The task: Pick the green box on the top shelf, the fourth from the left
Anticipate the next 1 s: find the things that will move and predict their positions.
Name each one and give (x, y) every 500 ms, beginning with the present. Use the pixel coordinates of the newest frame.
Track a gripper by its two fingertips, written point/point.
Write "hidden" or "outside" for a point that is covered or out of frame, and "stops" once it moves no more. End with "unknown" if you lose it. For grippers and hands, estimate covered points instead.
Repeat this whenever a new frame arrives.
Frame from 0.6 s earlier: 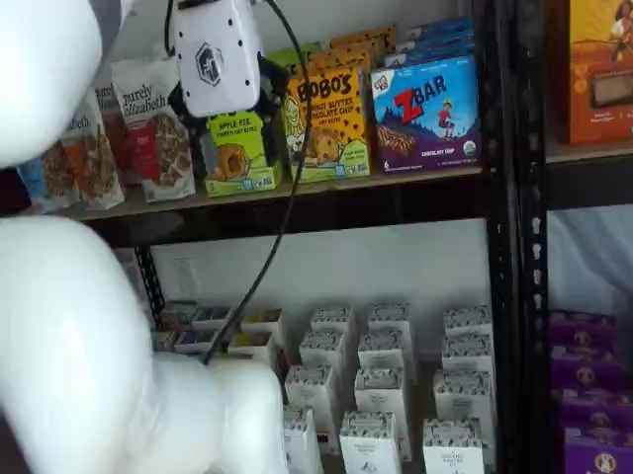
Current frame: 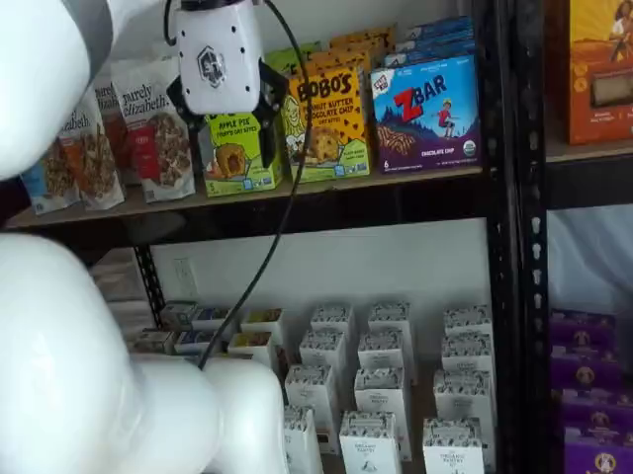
robot gripper: (199, 176)/(267, 167) (213, 164)/(273, 157) (221, 150)/(276, 141)

